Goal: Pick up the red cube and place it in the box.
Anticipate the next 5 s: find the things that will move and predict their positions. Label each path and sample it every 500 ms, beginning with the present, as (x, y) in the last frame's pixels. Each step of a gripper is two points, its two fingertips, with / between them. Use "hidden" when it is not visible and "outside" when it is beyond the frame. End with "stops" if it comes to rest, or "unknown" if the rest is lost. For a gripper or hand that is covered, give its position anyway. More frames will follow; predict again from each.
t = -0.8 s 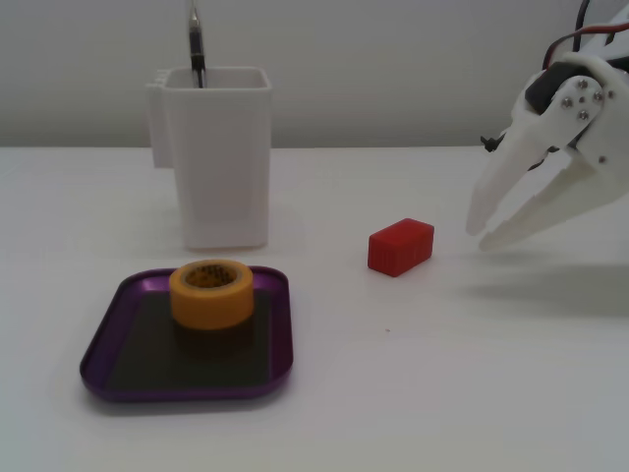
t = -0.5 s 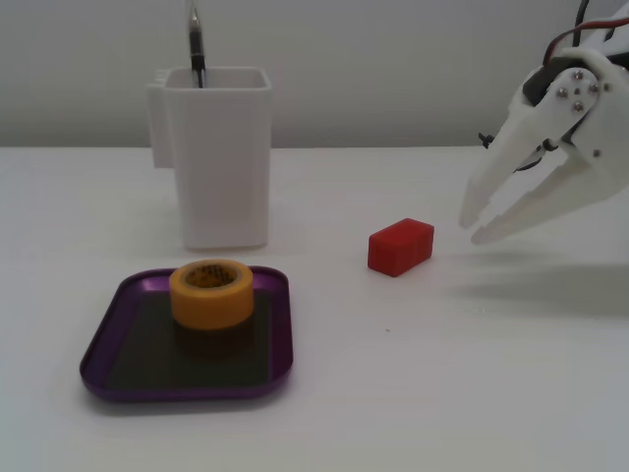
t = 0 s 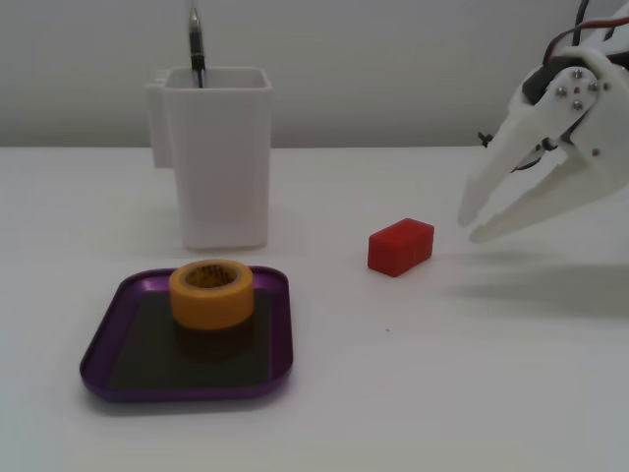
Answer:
red block: (401, 247) (401, 247) (401, 247) (401, 247) (409, 219) (418, 192) (317, 244) (216, 296) (198, 313) (176, 335) (161, 347)
white robot gripper: (462, 223)/(472, 240) (424, 169)/(444, 197) (356, 193)/(434, 229) (354, 206)/(421, 241) (370, 202)/(429, 230) (386, 199)/(437, 218) (281, 251)/(338, 272) (175, 303)/(238, 326) (157, 320)/(220, 342) (158, 323)/(234, 346) (202, 129)/(256, 173)

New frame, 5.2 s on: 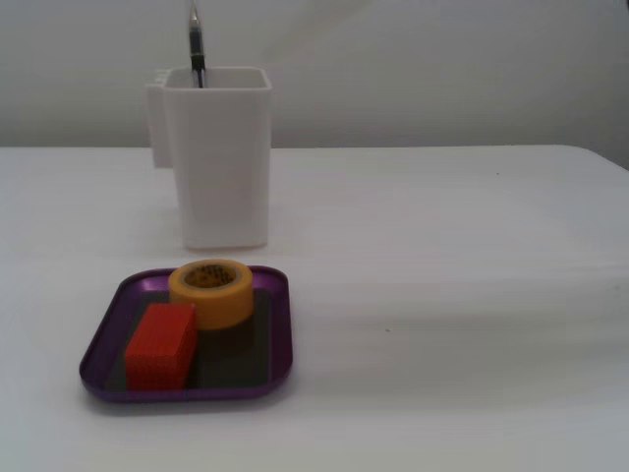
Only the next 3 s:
white robot gripper: (232, 0)/(265, 57) (447, 8)/(494, 78) (441, 173)/(496, 222) (472, 234)/(492, 254) (480, 241)/(491, 254) stops

